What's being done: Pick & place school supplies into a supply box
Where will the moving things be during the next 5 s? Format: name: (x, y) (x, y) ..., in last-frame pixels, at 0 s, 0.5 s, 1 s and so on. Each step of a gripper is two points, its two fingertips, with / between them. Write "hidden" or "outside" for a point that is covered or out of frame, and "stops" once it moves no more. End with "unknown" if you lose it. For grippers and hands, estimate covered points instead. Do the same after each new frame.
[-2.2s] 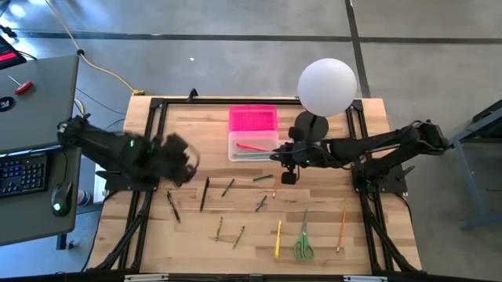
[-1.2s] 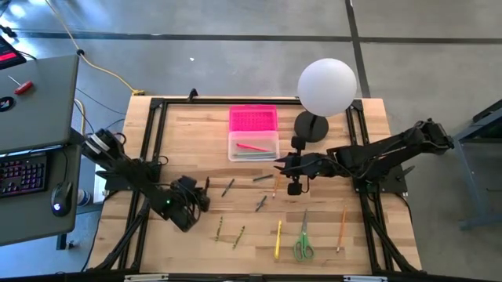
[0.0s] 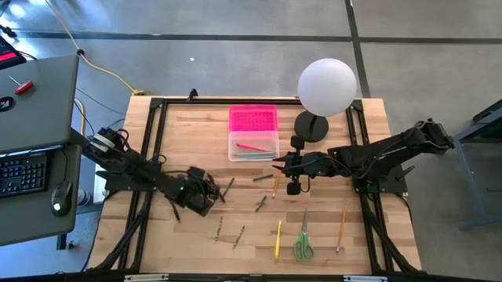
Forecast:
black pen: (217, 188) (215, 190) (213, 192) (211, 192) hidden (212, 189) (211, 188) (211, 187) hidden hidden (247, 152)
robot's left gripper: (207, 180)/(211, 181) (207, 172)/(211, 173) (210, 173)/(214, 173) (213, 179)/(217, 180) (211, 182)/(215, 182) (211, 181)/(215, 182) (207, 175)/(211, 176) (210, 174)/(213, 175) (214, 171)/(215, 171) (245, 150)/(247, 152) (258, 145)/(259, 147)
robot's right gripper: (273, 165)/(273, 162) (273, 165)/(273, 162) (273, 165)/(273, 162) (273, 167)/(273, 164) (273, 167)/(273, 164) (273, 167)/(273, 164) (273, 168)/(273, 165) (273, 170)/(273, 167) (272, 170)/(272, 166) (272, 170)/(272, 166) (283, 171)/(283, 168)

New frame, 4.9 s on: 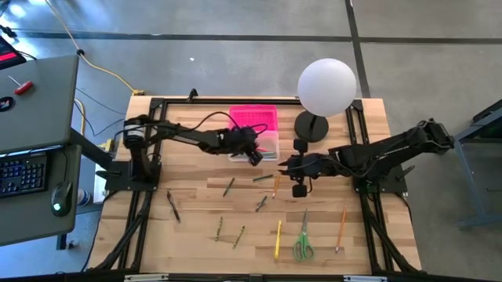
dark gray pen: (173, 206) (173, 206) (173, 206) (173, 206) hidden (173, 206) (175, 205) (176, 203) (184, 193) (210, 172) (249, 152)
robot's left gripper: (257, 145)/(258, 147) (263, 141)/(266, 146) (253, 132)/(256, 136) (214, 168)/(216, 172) (186, 204)/(190, 206) (173, 217)/(177, 218) (173, 216)/(178, 216) (174, 214)/(178, 214) (183, 201)/(186, 201) (201, 179)/(203, 179) (242, 158)/(243, 159)

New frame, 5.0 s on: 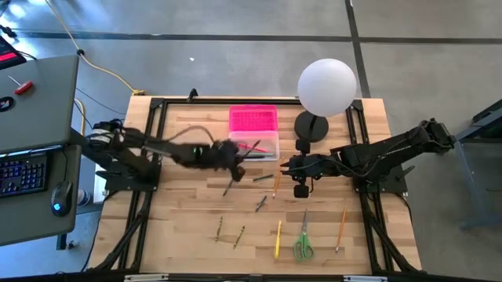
orange pencil: (341, 230) (341, 230) (341, 230) (341, 230) hidden hidden hidden hidden hidden hidden (298, 179)
robot's left gripper: (242, 158)/(243, 159) (243, 145)/(243, 147) stops
robot's right gripper: (281, 171)/(281, 167) (281, 171)/(281, 168) (280, 177)/(280, 174) (293, 182)/(294, 179) (331, 218)/(333, 216) (338, 253)/(341, 252) (337, 264)/(340, 262) (336, 248)/(339, 247) (342, 233)/(345, 232) (331, 200)/(334, 198) (316, 181)/(318, 180)

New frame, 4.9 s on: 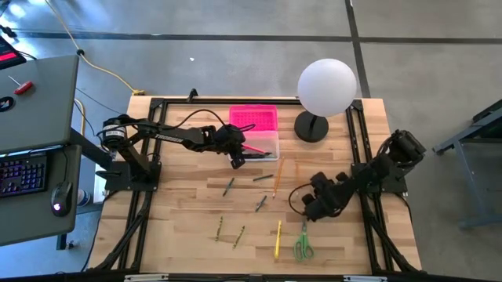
orange pencil: (300, 180) (283, 173) (282, 174) (280, 174) (278, 174) (278, 174) (278, 174) (279, 173) (281, 174) (283, 178) (288, 184)
dark green crayon: (263, 178) (263, 178) (263, 178) (263, 178) (263, 178) (263, 178) (263, 178) (262, 177) (261, 175) (259, 171) (258, 167)
robot's right gripper: (321, 185)/(323, 183) (282, 166)/(285, 165) (283, 169)/(286, 167) (283, 170)/(286, 169) (281, 173)/(284, 171) (277, 170)/(283, 166) (280, 167)/(285, 163) (280, 162)/(286, 159) (283, 164)/(288, 161) (293, 172)/(297, 167) (285, 176)/(288, 171)

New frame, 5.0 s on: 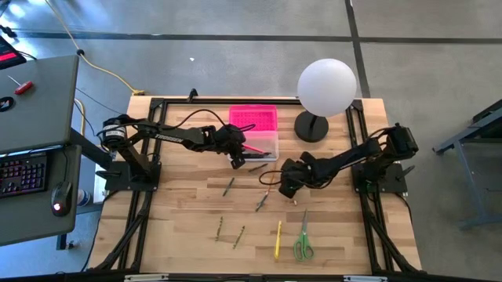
orange pencil: (288, 184) (288, 184) (289, 184) (290, 183) (288, 183) (287, 182) (285, 178) (279, 160) (263, 148) hidden hidden
blue crayon: (260, 204) (260, 204) (260, 204) (260, 204) (260, 204) (260, 204) (260, 204) (254, 204) (250, 204) stops
robot's left gripper: (243, 146)/(245, 150) (243, 146)/(245, 150) (243, 146)/(245, 150) (243, 146)/(245, 150) (243, 146)/(245, 150) (243, 146)/(245, 150) (243, 146)/(245, 150) (244, 144)/(246, 149) (230, 130)/(233, 134) (226, 127)/(229, 131) (225, 127)/(228, 131)
robot's right gripper: (286, 176)/(290, 170) (280, 177)/(282, 174) (292, 180)/(295, 178) (289, 180)/(293, 177) (284, 174)/(289, 172) (279, 171)/(282, 169) (280, 169)/(280, 168) (277, 152)/(277, 152) (262, 143)/(262, 143) (239, 139)/(239, 139) (238, 137)/(238, 137)

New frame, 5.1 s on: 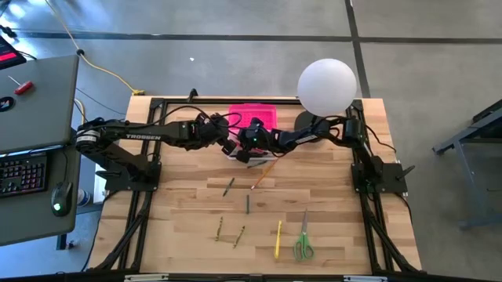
yellow-orange pencil: (265, 173) (265, 173) (265, 173) (265, 173) (265, 173) (265, 173) (265, 181) (265, 189) (266, 193) (269, 200) (269, 204)
dark green crayon: (256, 165) (256, 165) (256, 165) (256, 165) (256, 165) (256, 165) (256, 166) (256, 171) (256, 177) stops
clear supply box with pink lid: (253, 132) (255, 132) (255, 132) (255, 132) (255, 132) (255, 132) (257, 133) (260, 135) (262, 139) stops
robot's right gripper: (238, 138)/(238, 136) (246, 147)/(247, 142) (259, 184)/(257, 180) (259, 185)/(257, 181) (259, 181)/(257, 178) (260, 183)/(258, 179) (261, 186)/(260, 185) (258, 192)/(258, 190) (261, 195)/(260, 192) (263, 203)/(263, 200) (267, 207)/(268, 204)

